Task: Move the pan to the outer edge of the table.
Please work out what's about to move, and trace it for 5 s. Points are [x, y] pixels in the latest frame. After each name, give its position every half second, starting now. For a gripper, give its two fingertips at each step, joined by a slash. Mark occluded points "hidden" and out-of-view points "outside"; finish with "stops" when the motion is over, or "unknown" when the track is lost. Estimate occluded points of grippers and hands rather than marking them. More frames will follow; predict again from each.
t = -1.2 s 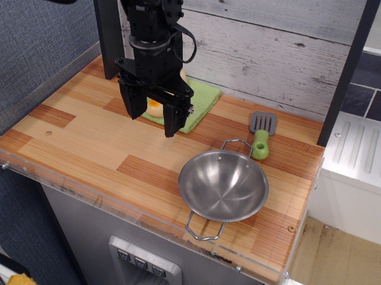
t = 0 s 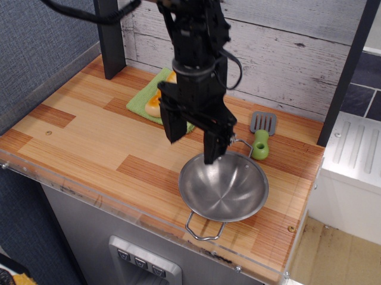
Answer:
silver two-handled pan: [223, 186] [223, 186] [226, 187] [236, 191] [245, 185] [212, 155] [156, 121] [107, 96] [88, 107] [71, 118] [64, 120]
black robot gripper: [174, 141]/[210, 163] [176, 164]/[208, 184] [183, 170]/[201, 183] [196, 171]/[205, 178] [205, 159]/[215, 165] [174, 132]/[183, 138] [118, 104]/[128, 109] [71, 83]/[80, 87] [55, 92]/[63, 96] [38, 105]/[46, 109] [26, 104]/[40, 110]

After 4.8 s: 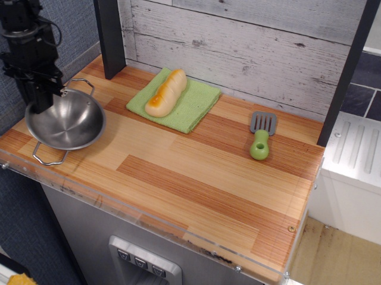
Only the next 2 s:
black robot gripper: [32, 108]/[40, 113] [17, 98]/[39, 105] [24, 74]/[64, 84] [108, 83]/[146, 101] [146, 97]/[180, 121]

